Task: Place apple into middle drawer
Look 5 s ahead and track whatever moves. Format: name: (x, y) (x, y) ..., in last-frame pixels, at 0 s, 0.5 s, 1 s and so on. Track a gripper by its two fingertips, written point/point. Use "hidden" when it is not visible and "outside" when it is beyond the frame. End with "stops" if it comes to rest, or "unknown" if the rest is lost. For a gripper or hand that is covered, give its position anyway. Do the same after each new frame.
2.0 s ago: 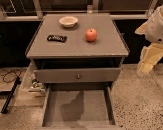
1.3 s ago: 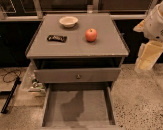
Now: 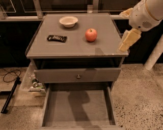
robot gripper with yellow fingers: (120, 52)/(120, 15) (116, 50)/(118, 14) (112, 48)/(116, 14) (108, 45)/(112, 15) (102, 43)/(106, 16) (97, 41)/(101, 18) (93, 41)/(98, 19) (92, 42)/(97, 22) (91, 42)/(97, 23) (90, 42)/(97, 25) (89, 41)/(94, 27)

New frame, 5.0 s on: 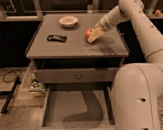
red apple: (91, 35) (90, 36) (91, 36) (91, 35) (92, 35) (97, 34) (102, 36) (105, 44) (106, 55) (107, 63) (107, 68)
robot gripper with yellow fingers: (89, 41)/(94, 27) (89, 39)/(91, 30) (89, 39)/(91, 30) (90, 38)/(91, 30) (91, 38)/(92, 30) (97, 38)/(98, 27) (102, 40)/(103, 29) (105, 50)/(105, 37) (107, 61)/(106, 47) (107, 69)/(106, 55) (107, 74)/(106, 60)

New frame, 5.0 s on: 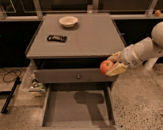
red apple: (107, 68) (102, 76) (99, 85) (97, 90) (97, 91) (97, 93) (99, 95) (97, 97) (94, 97) (91, 97) (90, 97)
robot gripper with yellow fingers: (107, 74)/(106, 60) (102, 82)/(102, 69) (98, 90)/(99, 78) (96, 95)/(98, 83) (96, 96)/(98, 84) (96, 98)/(99, 86) (97, 101)/(100, 90) (95, 102)/(99, 92) (92, 102)/(96, 92) (89, 102)/(92, 92) (88, 102)/(92, 92)

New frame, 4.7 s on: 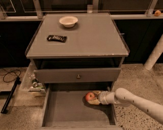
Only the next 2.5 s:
robot gripper with yellow fingers: (88, 102)/(92, 92) (88, 102)/(92, 92) (88, 102)/(91, 93) (87, 102)/(91, 93) (87, 105)/(94, 91) (88, 108)/(96, 89)

